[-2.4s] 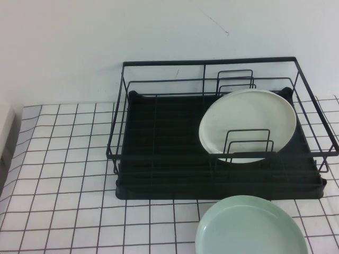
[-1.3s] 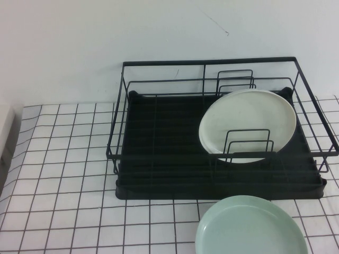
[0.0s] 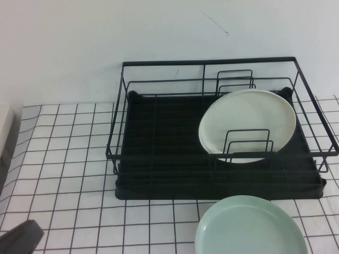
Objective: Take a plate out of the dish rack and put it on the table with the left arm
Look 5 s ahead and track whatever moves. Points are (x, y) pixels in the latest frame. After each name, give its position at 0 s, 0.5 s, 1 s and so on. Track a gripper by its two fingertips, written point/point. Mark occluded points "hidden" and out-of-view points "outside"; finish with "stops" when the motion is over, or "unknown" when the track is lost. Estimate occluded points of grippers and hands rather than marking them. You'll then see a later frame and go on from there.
white plate: (247, 126) (247, 126) (247, 126) (247, 126) (247, 126) (247, 126) (246, 125) (251, 111) (269, 100) (268, 229) (265, 241)
robot's left gripper: (33, 217)/(33, 217) (117, 139)/(118, 139) (186, 78)/(186, 78) (213, 78)/(226, 95) (216, 87)/(229, 99) (218, 87)/(231, 99) (221, 96)/(229, 104) (227, 85)/(230, 88) (229, 53)/(232, 55) (247, 188)/(250, 191) (244, 207)/(247, 208)

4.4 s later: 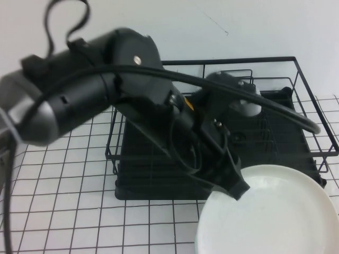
white plate: (269, 226) (266, 238) (262, 237) (254, 237) (251, 242) (252, 246) stops
robot's left gripper: (243, 180)/(247, 183) (245, 202)/(249, 204) (241, 206)/(244, 207) (232, 201)/(235, 203) (224, 208)/(237, 214) (236, 179)/(254, 186) (219, 154)/(220, 154) (113, 196)/(113, 196) outside (38, 223)/(39, 223) outside

